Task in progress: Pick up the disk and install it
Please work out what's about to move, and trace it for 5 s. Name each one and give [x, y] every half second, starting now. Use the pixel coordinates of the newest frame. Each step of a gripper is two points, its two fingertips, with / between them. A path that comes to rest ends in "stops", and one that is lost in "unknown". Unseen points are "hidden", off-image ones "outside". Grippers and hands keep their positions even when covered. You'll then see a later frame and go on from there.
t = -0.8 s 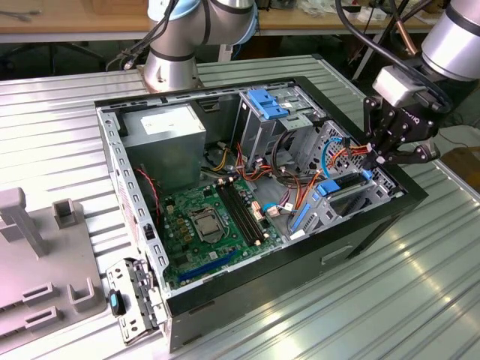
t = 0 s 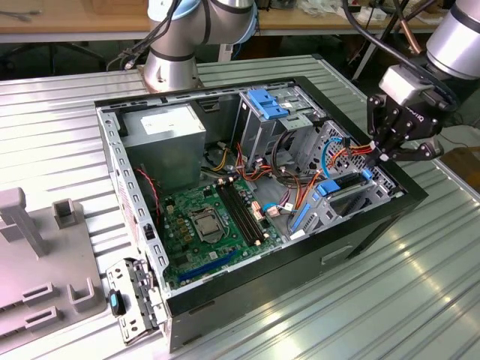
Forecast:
gripper: [375, 160]/[375, 160] [375, 160]/[375, 160] [374, 159]/[374, 160] [373, 159]/[373, 159] [372, 159]/[373, 159] [372, 157]/[372, 157] [368, 152]/[368, 152] stops

